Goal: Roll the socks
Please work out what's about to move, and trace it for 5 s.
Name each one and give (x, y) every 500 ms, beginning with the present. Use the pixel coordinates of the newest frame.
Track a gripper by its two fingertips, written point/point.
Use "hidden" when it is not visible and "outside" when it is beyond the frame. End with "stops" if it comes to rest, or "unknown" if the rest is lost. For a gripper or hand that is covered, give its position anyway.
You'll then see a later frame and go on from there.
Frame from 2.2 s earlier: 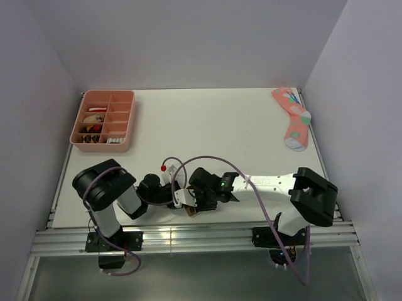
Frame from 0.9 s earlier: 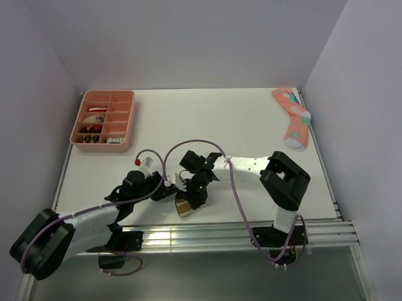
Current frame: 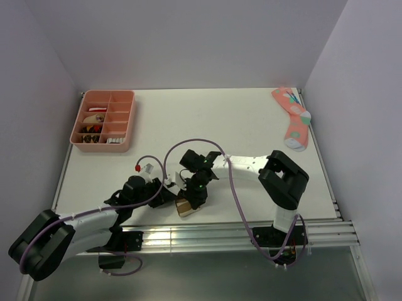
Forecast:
brown and beige rolled sock: (187, 206) (187, 206) (187, 206) (189, 204) (190, 202) (191, 200) (192, 199) (192, 199) (194, 199) (195, 200) (197, 201)
robot's left gripper: (172, 198)/(176, 196) (172, 196)/(177, 195) (174, 198)/(178, 197) (182, 195)/(182, 195) (185, 191)/(186, 191) (175, 191)/(180, 190) (171, 189)/(176, 189) (177, 193)/(183, 194) (181, 191)/(187, 193) (183, 192)/(191, 194) (184, 196)/(192, 199)
robot's right gripper: (194, 208)/(194, 205) (194, 208)/(194, 205) (194, 208)/(194, 205) (196, 207)/(196, 204) (197, 205)/(198, 203) (198, 204)/(198, 202) (197, 204)/(198, 202) (198, 204)/(199, 203) (199, 205)/(201, 204) (200, 205)/(201, 204) (202, 206)/(204, 205)

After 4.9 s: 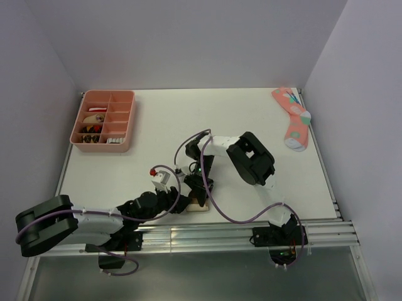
brown and beige rolled sock: (197, 201) (198, 201) (199, 201) (202, 200) (204, 197) (206, 196) (208, 195) (208, 194) hidden hidden hidden
robot's left gripper: (184, 196)/(191, 198) (185, 198)/(193, 201) (192, 200)/(195, 201) (197, 198)/(197, 198) (198, 196)/(198, 196) (199, 194)/(199, 194) (201, 192)/(201, 192) stops
robot's right gripper: (202, 206)/(204, 205) (202, 206)/(204, 205) (204, 206)/(206, 205) (207, 206)/(211, 203) (209, 193)/(213, 188) (221, 181)/(224, 174) (226, 186)/(228, 175) (220, 202)/(220, 190) (216, 204)/(214, 192) (213, 201)/(212, 191) (212, 199)/(211, 192)

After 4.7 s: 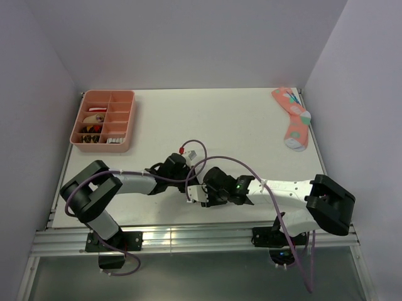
brown and beige rolled sock: hidden hidden (206, 195) (206, 195) (206, 195) (206, 195) (206, 195) (206, 195) (208, 195) (210, 194) (201, 171)
robot's left gripper: (202, 191)/(202, 191) (196, 190)/(200, 189) (184, 194)/(191, 190) (189, 200)/(196, 191) (190, 201)/(195, 189) (195, 202)/(199, 190) (201, 200)/(205, 188) (201, 199)/(205, 188) (202, 196)/(204, 192) (205, 195)/(206, 192) (197, 185)/(199, 183)
robot's right gripper: (212, 199)/(211, 192) (211, 198)/(211, 192) (211, 198)/(210, 192) (210, 198)/(210, 191) (210, 198)/(210, 192) (210, 198)/(210, 192) (211, 198)/(210, 192) (212, 198)/(211, 193) (213, 199)/(212, 194) (215, 200)/(215, 192) (222, 172)/(225, 161)

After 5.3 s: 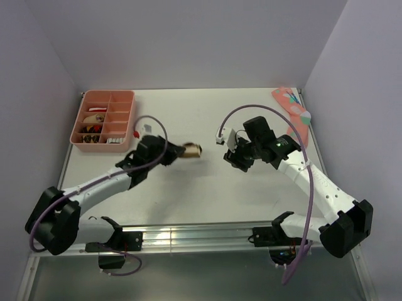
brown and beige rolled sock: (191, 150) (131, 124) (113, 118) (111, 120) (111, 126) (113, 128) stops
robot's left gripper: (182, 151)/(183, 149) (115, 113)/(116, 110) (105, 121)/(106, 118) (103, 119)/(104, 117) (104, 126)/(105, 124) (106, 128)/(108, 125) (110, 128)/(112, 126) (110, 131)/(112, 128) (111, 131)/(112, 128) (109, 131)/(112, 125) (107, 130)/(112, 122)
robot's right gripper: (233, 165)/(237, 154) (234, 157)/(239, 147) (235, 160)/(241, 151) (233, 161)/(239, 152) (232, 162)/(237, 154) (231, 161)/(236, 153) (232, 162)/(237, 155) stops

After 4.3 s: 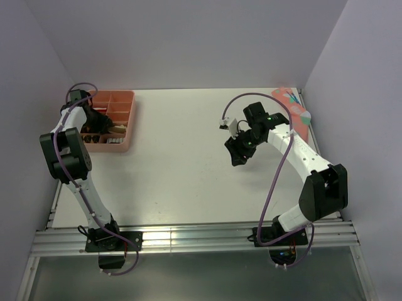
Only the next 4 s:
robot's left gripper: (110, 131)/(113, 127) (107, 130)/(112, 122) (106, 130)/(112, 122) (103, 128)/(109, 120) (103, 127)/(109, 121) (108, 130)/(113, 124) (108, 132)/(113, 127) (105, 123)/(111, 117) (146, 106)/(154, 101)
robot's right gripper: (233, 164)/(238, 157) (233, 164)/(238, 157) (232, 164)/(237, 157) (232, 165)/(237, 157) (232, 167)/(237, 160) (233, 167)/(237, 160) (233, 169)/(238, 161) (234, 167)/(239, 159) (232, 149)/(241, 140)

